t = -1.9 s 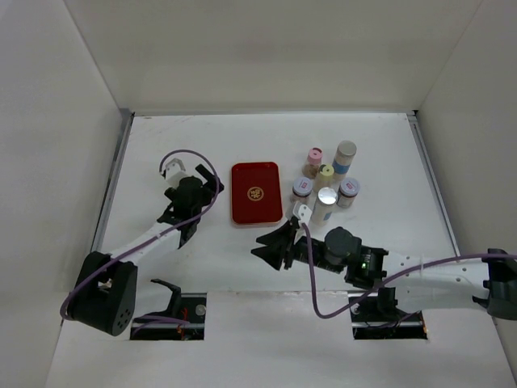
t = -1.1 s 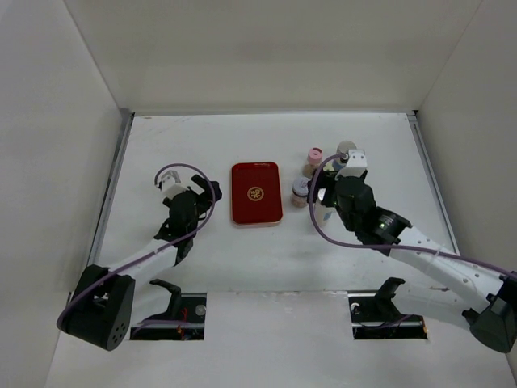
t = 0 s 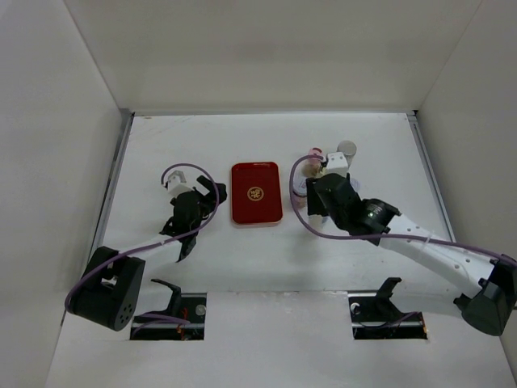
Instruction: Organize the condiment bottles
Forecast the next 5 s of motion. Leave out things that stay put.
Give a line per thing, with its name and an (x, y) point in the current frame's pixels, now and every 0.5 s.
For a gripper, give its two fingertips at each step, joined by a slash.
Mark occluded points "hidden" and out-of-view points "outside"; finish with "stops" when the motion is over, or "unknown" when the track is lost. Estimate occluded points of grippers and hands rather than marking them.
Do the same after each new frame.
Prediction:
tall shiny-lid shaker: (317, 208) (268, 182) (243, 162) stops
short white-lid jar: (301, 192) hidden (301, 192) (301, 192) (301, 192) (301, 192) (297, 187) (260, 186) (244, 186) stops
robot's left gripper: (204, 198)/(223, 185) (194, 201)/(212, 186) stops
robot's right gripper: (309, 198)/(330, 195) (243, 171)/(260, 165) (235, 153)/(251, 147) (230, 153)/(251, 146) (269, 148)/(290, 145) (288, 180)/(313, 178) (293, 183)/(311, 181) (242, 176)/(260, 171) (232, 179)/(251, 173) (253, 174)/(273, 168) (342, 173)/(368, 182)

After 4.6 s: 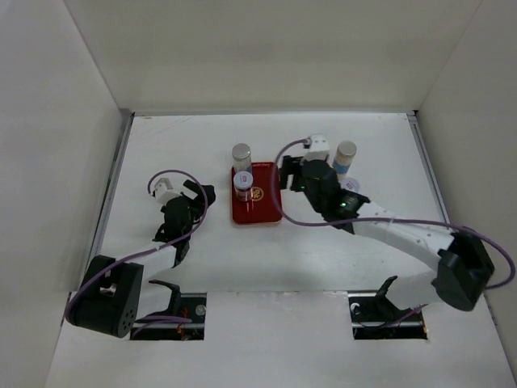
short white-lid jar: (347, 192) hidden hidden (263, 200) (252, 204) (246, 207) stops
yellow-cap bottle: hidden hidden (323, 179) (323, 179) (323, 179) (323, 179) (323, 179) (323, 179) (296, 170) (269, 165) (268, 166)
robot's right gripper: (281, 169)/(304, 167) (340, 178)/(365, 185) (340, 184)/(358, 189) (269, 191)/(289, 188) (237, 201)/(255, 194) (233, 200)/(257, 191) (300, 155)/(325, 158) (319, 167)/(335, 169) (294, 160)/(309, 161) (264, 153)/(278, 152) (259, 154)/(279, 153)

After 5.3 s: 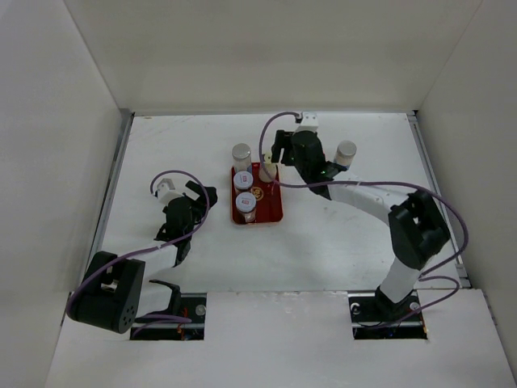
pink-cap bottle: hidden (313, 162) (300, 167) (271, 179) (267, 183) stops
tall blue-label shaker: (343, 160) (343, 160) (343, 160) (343, 160) (343, 160) (343, 160) (343, 160) (324, 169) (278, 193) (270, 201) (270, 201)
robot's right gripper: (274, 147)/(294, 147) (306, 149)/(326, 152) (301, 159)/(316, 161) (262, 172)/(277, 170) (260, 175)/(281, 172) (333, 132)/(360, 140) (334, 143)/(360, 149) (320, 156)/(339, 158) (267, 182)/(285, 177) (256, 189)/(282, 181) (312, 187)/(337, 192)

